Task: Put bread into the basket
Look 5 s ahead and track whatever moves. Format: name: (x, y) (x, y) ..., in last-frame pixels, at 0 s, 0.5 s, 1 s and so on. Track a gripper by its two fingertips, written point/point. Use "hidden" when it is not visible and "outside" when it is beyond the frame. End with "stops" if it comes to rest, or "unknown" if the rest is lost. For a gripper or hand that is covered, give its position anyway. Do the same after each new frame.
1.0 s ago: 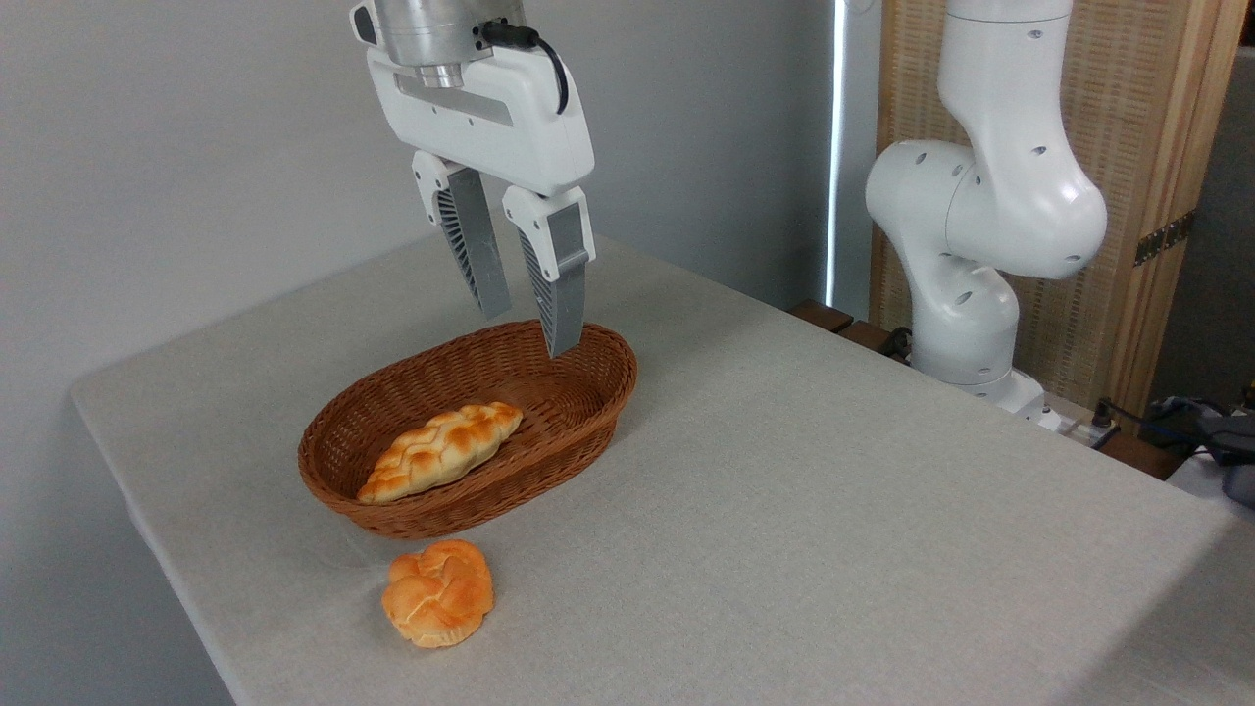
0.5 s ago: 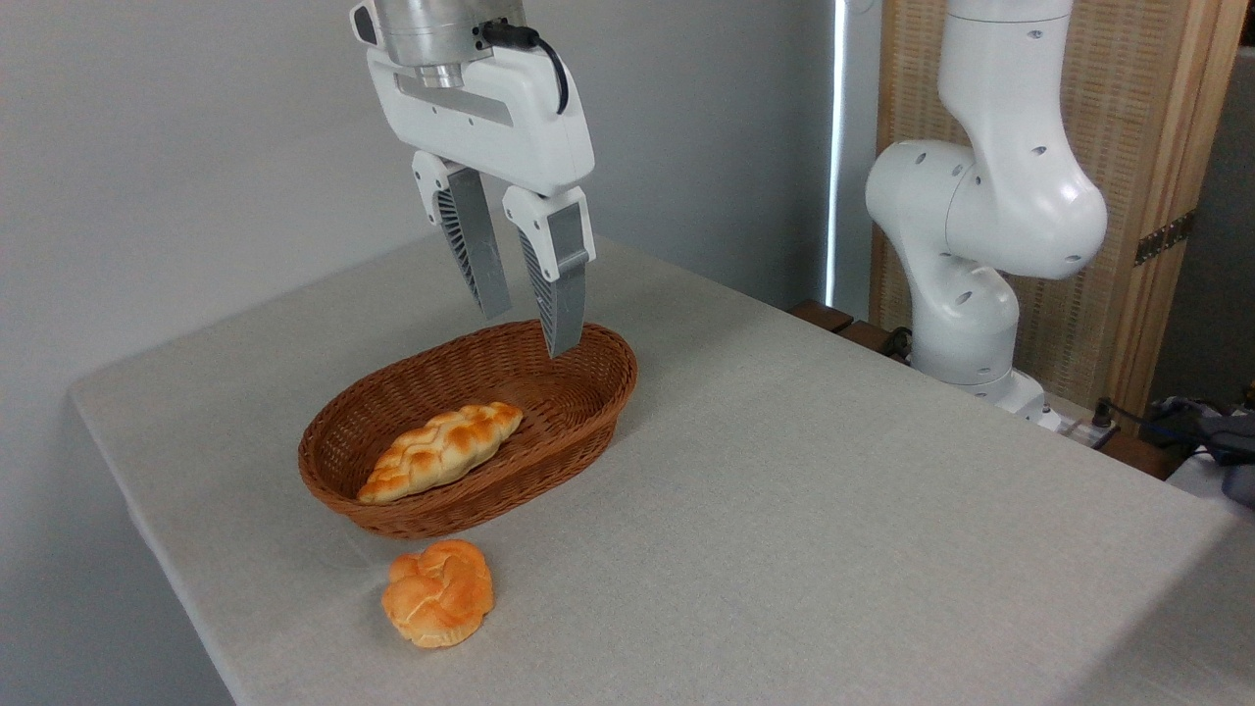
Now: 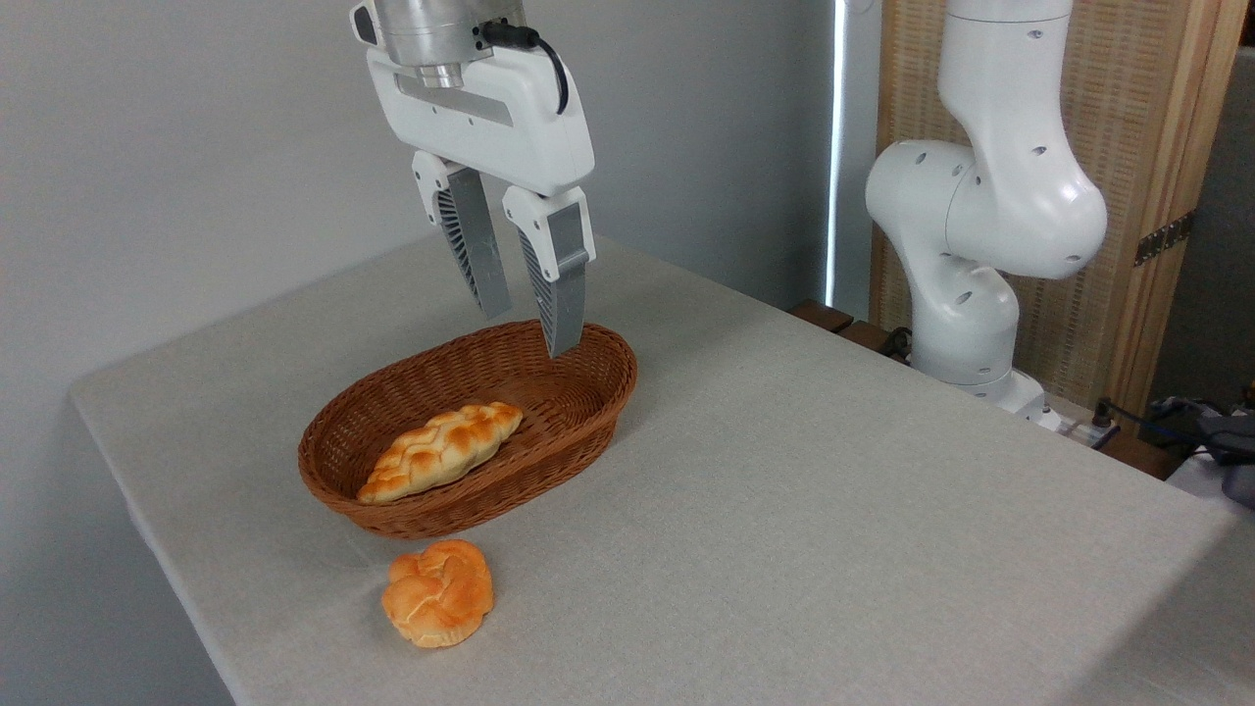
round orange bread roll: (437, 594) (437, 594) (437, 594) (437, 594) (437, 594) (437, 594) (437, 594) (435, 590) (433, 588) (426, 582) (411, 558)
white gripper with grey fingers: (494, 316)/(559, 355) (455, 354)/(534, 390) (422, 408)/(508, 440) (393, 473)/(483, 499) (373, 530)/(465, 552) (384, 554)/(473, 574) (393, 568)/(478, 586) (394, 575)/(481, 593) (393, 578)/(480, 598) (389, 571)/(467, 592) (384, 546)/(446, 564)

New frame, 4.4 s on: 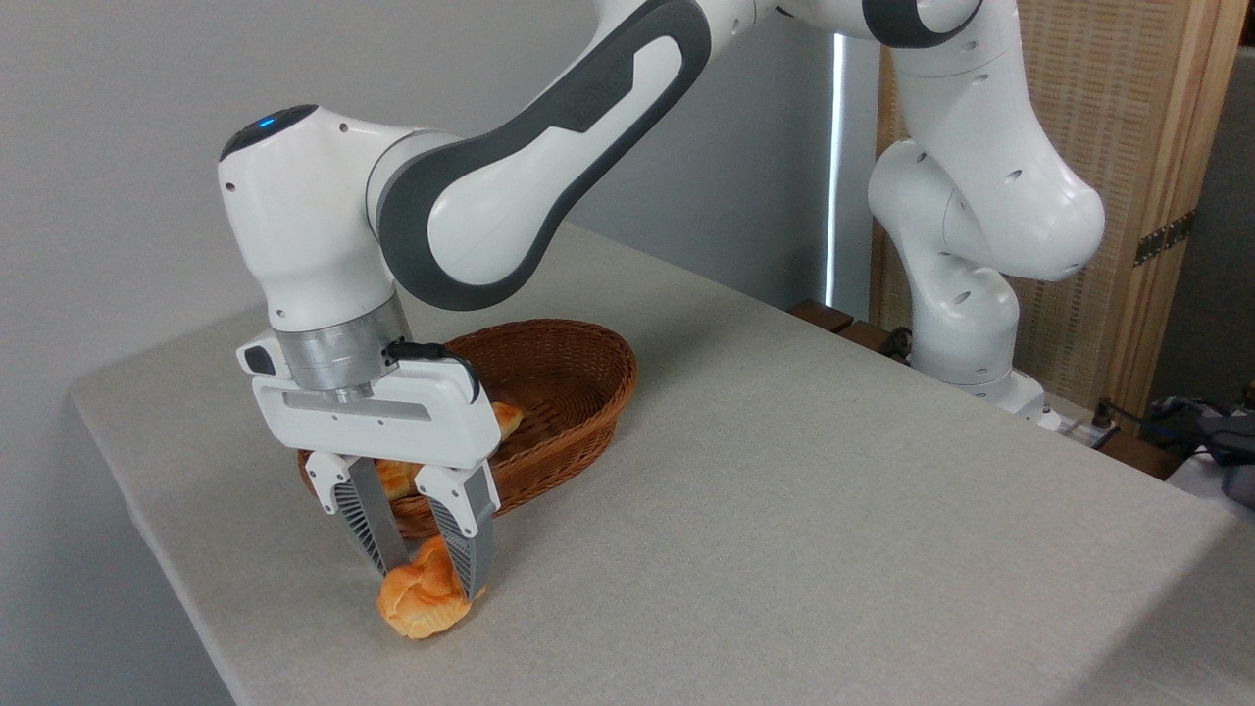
round orange bread roll: (429, 586) (414, 563) (399, 540) (414, 454) (504, 333) (555, 380) (572, 399) stops
white gripper with grey fingers: (390, 577)/(471, 598) (385, 551)/(450, 569) (380, 525)/(430, 541) (402, 440)/(438, 455) (495, 324)/(522, 339) (523, 330)/(560, 352) (520, 332)/(563, 357) (474, 317)/(531, 351) (441, 329)/(505, 374) (443, 315)/(511, 358) (448, 311)/(519, 355)

